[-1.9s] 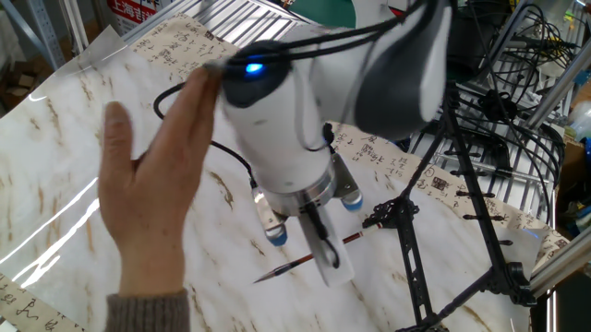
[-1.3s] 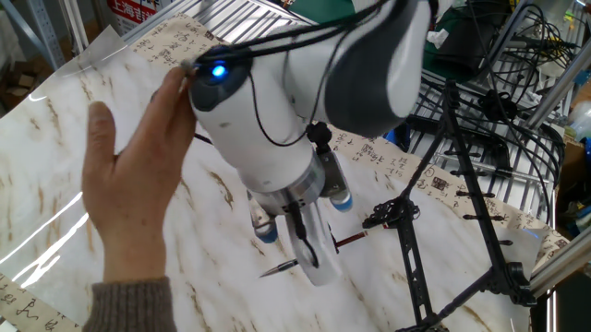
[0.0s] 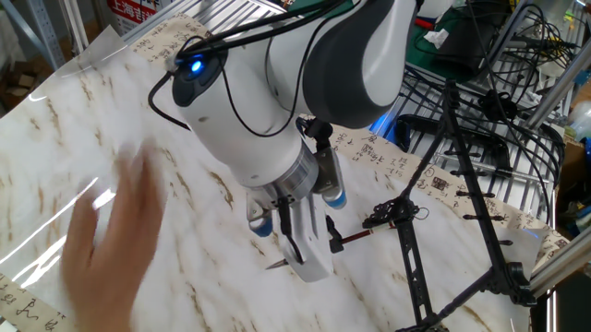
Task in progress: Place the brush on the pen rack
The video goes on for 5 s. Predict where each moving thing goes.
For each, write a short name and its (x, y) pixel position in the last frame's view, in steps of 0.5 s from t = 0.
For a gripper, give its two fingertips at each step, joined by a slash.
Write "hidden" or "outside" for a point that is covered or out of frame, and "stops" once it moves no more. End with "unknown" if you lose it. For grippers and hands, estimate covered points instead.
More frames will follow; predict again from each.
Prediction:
calligraphy brush: (341, 242) (344, 241) (345, 241) (350, 240) (365, 238) (372, 236) (376, 235) stops
gripper: (338, 245)/(339, 247) (341, 244)/(341, 246) (342, 244)/(342, 245) (346, 244)/(346, 245) (363, 241)/(363, 242) (365, 240)/(365, 242) (371, 239)/(371, 240) stops

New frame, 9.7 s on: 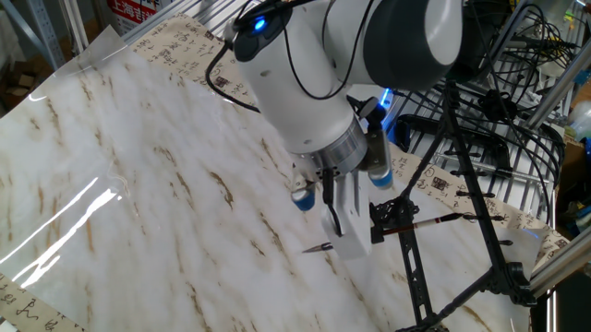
calligraphy brush: (382, 233) (384, 234) (386, 234) (390, 234) (395, 233) (399, 234) (400, 234) (404, 237) (409, 240) (413, 242) (417, 245)
gripper: (378, 236)/(379, 238) (381, 236)/(381, 237) (383, 237)/(383, 238) (386, 238)/(386, 239) (391, 237)/(391, 238) (393, 238)/(393, 239) (395, 237)/(395, 238) stops

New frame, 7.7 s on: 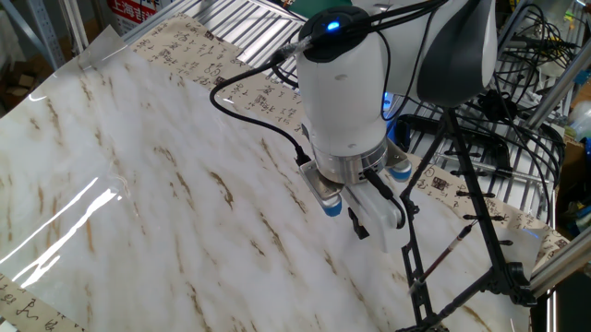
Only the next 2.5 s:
gripper: (389, 216)/(393, 257) (352, 231)/(352, 231) (332, 224)/(332, 224) (307, 219)/(307, 219) (274, 212)/(274, 212) (254, 210)/(254, 210)

